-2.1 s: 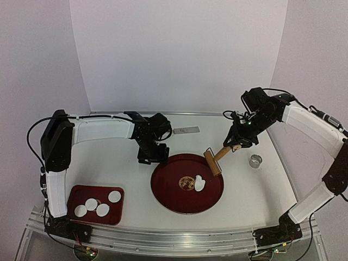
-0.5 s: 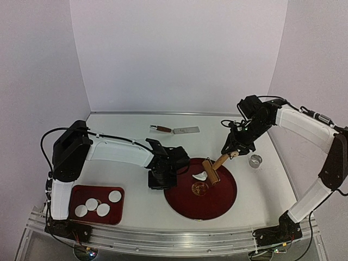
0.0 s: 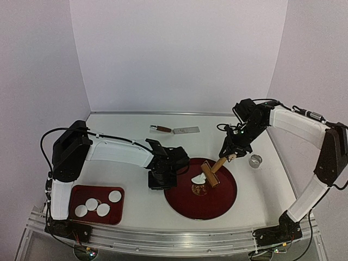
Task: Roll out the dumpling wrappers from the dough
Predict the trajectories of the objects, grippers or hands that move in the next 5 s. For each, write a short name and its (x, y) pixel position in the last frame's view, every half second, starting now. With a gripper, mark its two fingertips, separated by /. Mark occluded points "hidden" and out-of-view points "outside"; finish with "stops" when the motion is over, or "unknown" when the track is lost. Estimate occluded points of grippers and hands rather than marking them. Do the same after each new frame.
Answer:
wooden dough roller: (217, 167) (213, 171) (213, 171) (211, 171) (210, 171) (213, 167) (216, 163) (219, 159) (218, 169) (215, 176) (213, 180)
round red tray: (200, 189) (200, 189) (201, 188) (201, 188) (200, 188) (197, 191) (194, 194) (191, 196) (194, 198) stops
lump of white dough: (200, 178) (201, 178) (202, 177) (202, 177) (202, 178) (202, 181) (202, 184) (203, 187) (206, 189) stops
left gripper: (167, 186)/(163, 186) (167, 186)/(163, 186) (168, 185)/(164, 185) (168, 186)/(164, 186) (167, 186)/(163, 185) (165, 185)/(161, 184) (164, 184)/(159, 182) (162, 183)/(157, 180) (165, 183)/(160, 180) stops
right gripper: (220, 156)/(227, 160) (217, 159)/(224, 163) (216, 160)/(223, 164) (215, 160)/(222, 163) (214, 159)/(221, 162) (216, 156)/(223, 159) (218, 153)/(225, 155) (220, 150)/(227, 152) (216, 160)/(224, 161) (211, 169)/(220, 169) (211, 171)/(219, 171)

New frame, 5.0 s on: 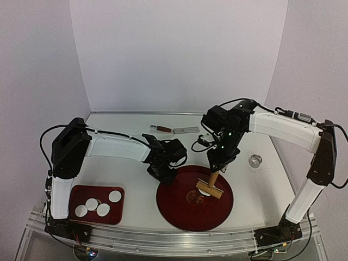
wooden dough roller: (213, 179) (213, 181) (212, 181) (210, 180) (209, 180) (210, 181) (209, 181) (209, 181) (206, 185) (202, 188) (213, 180)
lump of white dough: (206, 190) (207, 190) (207, 190) (207, 190) (207, 190) (207, 190) (207, 190) (206, 189) (204, 188) (202, 187) (199, 185)
left gripper: (167, 182)/(163, 179) (167, 182)/(163, 179) (167, 182)/(163, 179) (167, 183)/(163, 180) (167, 183)/(163, 180) (167, 183)/(163, 180) (167, 183)/(163, 180) (167, 183)/(163, 180) (165, 184)/(161, 182) (164, 186)/(160, 184) (163, 195)/(156, 194)
right gripper: (211, 171)/(219, 171) (211, 173)/(219, 173) (210, 173)/(218, 173) (207, 171)/(215, 171) (206, 169)/(214, 170) (207, 170)/(215, 170) (207, 170)/(215, 170) (206, 170)/(215, 170) (203, 174)/(212, 174) (200, 178)/(209, 179) (210, 169)/(219, 170)

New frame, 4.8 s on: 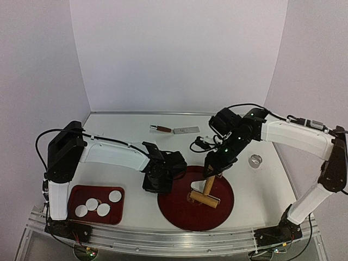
wooden dough roller: (208, 187) (220, 170) (226, 163) (223, 162) (223, 161) (221, 159) (213, 166) (204, 175) (197, 178) (191, 179) (184, 179)
round red tray: (196, 198) (197, 198) (197, 198) (197, 198) (211, 192) (208, 198) (196, 198) (194, 198) (194, 197) (194, 195) (194, 194)
lump of white dough: (200, 185) (198, 185) (198, 185) (198, 185) (207, 176) (195, 187) (180, 191) (178, 191) (177, 190) (177, 188) (176, 187)
left gripper: (162, 191)/(157, 190) (165, 200)/(156, 199) (179, 171)/(173, 173) (187, 173)/(184, 170) (186, 174)/(182, 172) (177, 188)/(172, 186) (162, 197)/(157, 197) (160, 194)/(155, 193) (159, 192)/(154, 192) stops
right gripper: (205, 176)/(215, 176) (217, 158)/(226, 160) (225, 151)/(234, 153) (224, 148)/(233, 151) (224, 147)/(232, 151) (221, 146)/(230, 150) (212, 152)/(222, 155) (202, 162)/(212, 164) (195, 165)/(204, 168) (188, 167)/(197, 170) (181, 169)/(190, 171)

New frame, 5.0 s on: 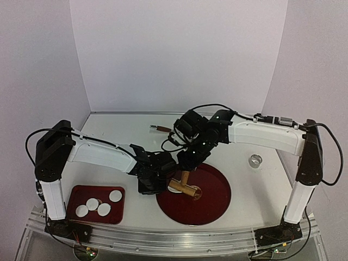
wooden dough roller: (184, 179) (184, 178) (183, 178) (185, 176) (196, 169) (207, 161) (202, 162) (198, 165) (196, 169) (193, 171) (192, 171)
right gripper: (181, 169)/(190, 171) (180, 169)/(189, 171) (179, 168)/(188, 170) (182, 166)/(190, 168) (195, 157)/(204, 159) (208, 147)/(218, 151) (207, 149)/(213, 153) (204, 152)/(209, 157) (201, 157)/(207, 162) (198, 158)/(204, 163) (196, 158)/(202, 163)

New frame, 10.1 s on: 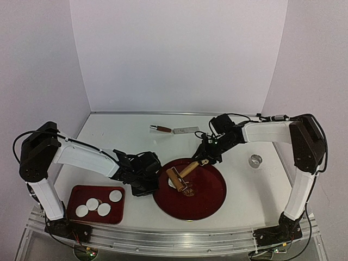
wooden dough roller: (186, 171) (184, 175) (194, 173) (208, 167) (201, 145) (195, 131) (192, 124) stops
lump of white dough: (175, 182) (174, 181) (177, 183) (178, 173) stops
left gripper: (155, 191)/(151, 191) (154, 191)/(150, 191) (154, 191)/(150, 192) (154, 188)/(149, 188) (173, 160)/(169, 165) (180, 140)/(173, 148) (181, 126)/(172, 137) (181, 116)/(171, 130) (183, 116)/(175, 126) (182, 120)/(177, 129) (184, 121)/(178, 129)
right gripper: (192, 158)/(200, 163) (195, 165)/(202, 169) (200, 157)/(208, 161) (200, 147)/(212, 151) (197, 122)/(207, 128) (195, 105)/(203, 113) (195, 96)/(201, 106) (194, 97)/(200, 107) (203, 101)/(208, 109) (200, 104)/(206, 112) (200, 100)/(206, 109)

